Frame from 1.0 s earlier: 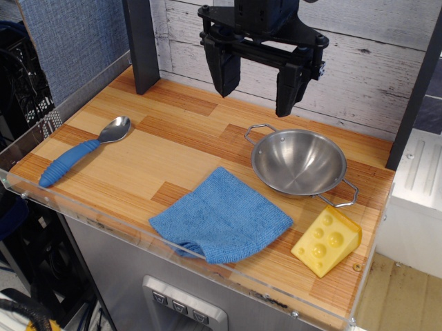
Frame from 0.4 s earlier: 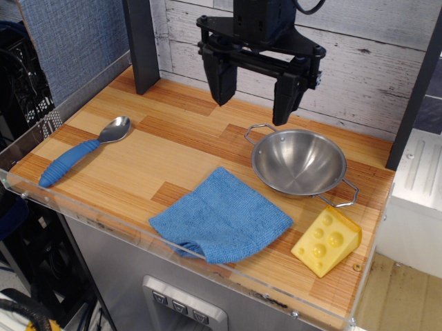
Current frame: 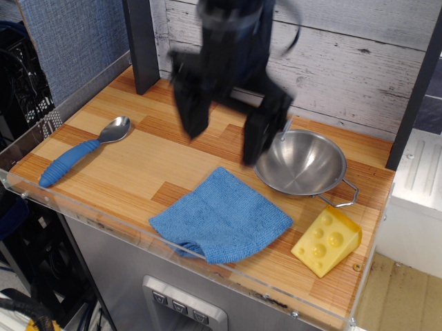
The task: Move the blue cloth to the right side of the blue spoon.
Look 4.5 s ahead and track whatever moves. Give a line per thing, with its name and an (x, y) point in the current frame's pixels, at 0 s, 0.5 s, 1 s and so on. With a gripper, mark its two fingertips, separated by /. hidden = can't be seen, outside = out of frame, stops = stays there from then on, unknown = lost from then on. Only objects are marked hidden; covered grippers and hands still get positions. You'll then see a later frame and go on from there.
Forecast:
blue cloth: (221, 218) (221, 218) (221, 218) (221, 222) (222, 222) (171, 199) (123, 181) (133, 181) (189, 182) (189, 182)
black robot gripper: (194, 137)/(249, 165) (186, 194)/(232, 222) (200, 212)/(242, 238) (199, 223)/(240, 250) (200, 223)/(241, 250) (152, 202)/(194, 220) (103, 183)/(145, 197) (112, 164)/(154, 178) (142, 99)/(189, 112) (132, 81)/(179, 93)

